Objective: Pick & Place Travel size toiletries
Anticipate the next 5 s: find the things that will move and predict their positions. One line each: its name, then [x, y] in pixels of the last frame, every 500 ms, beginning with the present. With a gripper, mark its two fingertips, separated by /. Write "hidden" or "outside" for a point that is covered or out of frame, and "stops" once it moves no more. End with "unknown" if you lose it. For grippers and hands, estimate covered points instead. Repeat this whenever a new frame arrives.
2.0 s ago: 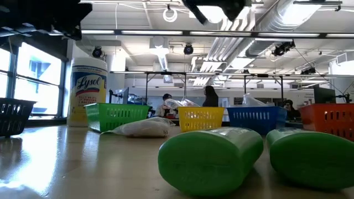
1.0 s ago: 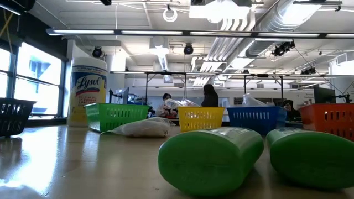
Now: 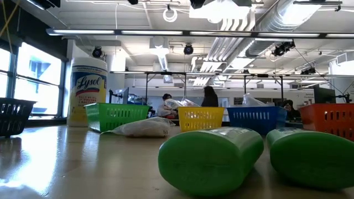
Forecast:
robot's left gripper: outside outside outside [62, 1]/outside [2, 56]/[2, 53] outside outside outside [56, 16]/[51, 4] [105, 23]/[104, 23] [130, 31]/[130, 31]
robot's right gripper: outside outside outside outside outside [267, 3]/[267, 3] [268, 2]/[268, 2] [268, 2]/[268, 2] [268, 4]/[268, 4] [267, 11]/[266, 12] [269, 20]/[269, 20]

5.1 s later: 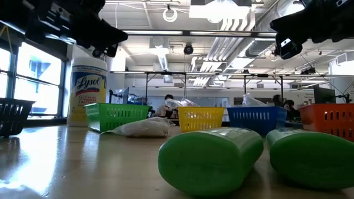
white vanity pack pouch: [142, 128] [142, 128] [142, 128] [142, 128] [142, 128] [142, 128] [142, 128] [145, 127] [152, 124] [171, 105] [195, 75]
robot's left gripper: [128, 36]/[128, 36] [114, 49]/[114, 49] [114, 59]/[114, 59] [114, 66]/[114, 65] [116, 76]/[116, 76] [124, 119]/[111, 124] [127, 126]/[110, 139] [130, 132]/[118, 141] [123, 137]/[123, 138] [162, 85]/[162, 85] [197, 37]/[197, 37]
robot's right gripper: [271, 23]/[271, 23] [268, 26]/[268, 27] [262, 32]/[262, 32] [262, 32]/[262, 32] [257, 49]/[257, 49] [257, 46]/[257, 46] [257, 46]/[257, 46] [256, 45]/[256, 45] [258, 42]/[258, 42] [259, 40]/[259, 40] [262, 23]/[259, 28]

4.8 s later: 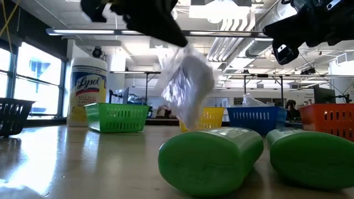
white vanity pack pouch: [186, 85] [208, 60] [213, 48] [219, 37] [221, 34] [221, 34] [222, 34] [223, 35] [233, 39] [265, 53] [268, 81]
robot's left gripper: [186, 48]/[186, 48] [205, 33]/[205, 33] [211, 23]/[211, 23] [215, 17]/[215, 17] [215, 17]/[215, 17] [214, 20]/[214, 20] [171, 9]/[167, 2] outside [99, 47]/[99, 47] [98, 54]/[97, 54] [99, 53]/[98, 53]
robot's right gripper: [264, 30]/[263, 30] [250, 12]/[239, 30] [241, 27]/[235, 41] [229, 34]/[228, 49] [221, 37]/[222, 47] [222, 40]/[222, 41] [222, 40]/[222, 42] [222, 39]/[222, 41] [227, 46]/[227, 47] [263, 52]/[264, 52] [268, 79]/[269, 79]

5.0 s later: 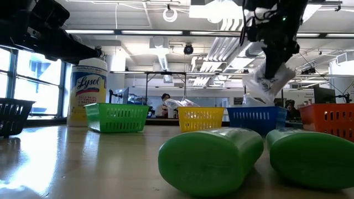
white vanity pack pouch: [268, 81] [268, 97] [265, 102] [267, 102] [267, 99] stops
small green bottle: [211, 159] [211, 159] [211, 159] [211, 159] [211, 159] [211, 159] [211, 159] [211, 159] [211, 159] [211, 159] [194, 152]
robot's left gripper: [99, 53]/[98, 53] [99, 52]/[98, 52] [99, 50]/[98, 50] [99, 50]/[98, 50] [99, 50]/[98, 50] [99, 52]/[98, 51] [99, 52]/[98, 52] [101, 49]/[101, 49] [153, 48]/[153, 47] [195, 96]/[200, 80] [208, 140]/[250, 123]
robot's right gripper: [268, 79]/[269, 79] [267, 101]/[268, 100] [261, 111]/[263, 110] [263, 112]/[266, 110] [259, 93]/[262, 96] outside/[233, 7] [269, 8]/[268, 9] [269, 26]/[269, 27] [269, 28]/[269, 28] [269, 30]/[269, 30] [269, 31]/[268, 31]

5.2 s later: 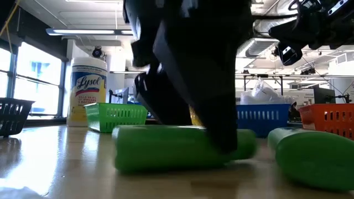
small green bottle: [183, 148] [166, 144] [156, 98] [146, 53] [134, 48] [122, 71] [109, 94] [111, 100] [113, 107] [115, 118] [115, 118]
robot's left gripper: [195, 156]/[233, 155] [167, 167]/[157, 185] [170, 164]/[165, 169] [169, 63]/[168, 63] [127, 48]/[129, 44] [122, 76]/[127, 71] [114, 97]/[120, 93] [112, 99]/[123, 91] [111, 99]/[123, 90] [125, 64]/[130, 58] [111, 12]/[108, 9]

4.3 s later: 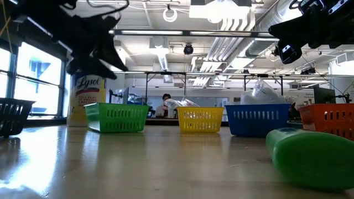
long clear toiletry packet: [15, 195] [15, 195] [15, 195] [15, 195] [15, 195] [15, 195] [9, 194] [6, 190] [41, 152] [146, 69] [181, 54]
robot's left gripper: [117, 81]/[126, 73] [122, 44]/[118, 38] outside [76, 30]/[76, 30] [36, 34]/[30, 31] outside outside outside outside [108, 61]/[103, 65] [147, 40]/[144, 44]
robot's right gripper: [269, 29]/[268, 30] [269, 29]/[268, 30] [268, 31]/[268, 32] [265, 45]/[264, 46] [261, 53]/[261, 53] [261, 53]/[261, 54] [261, 51]/[260, 51] [260, 50]/[260, 50] [260, 47]/[259, 47] [260, 31]/[259, 31] [230, 17]/[223, 31]

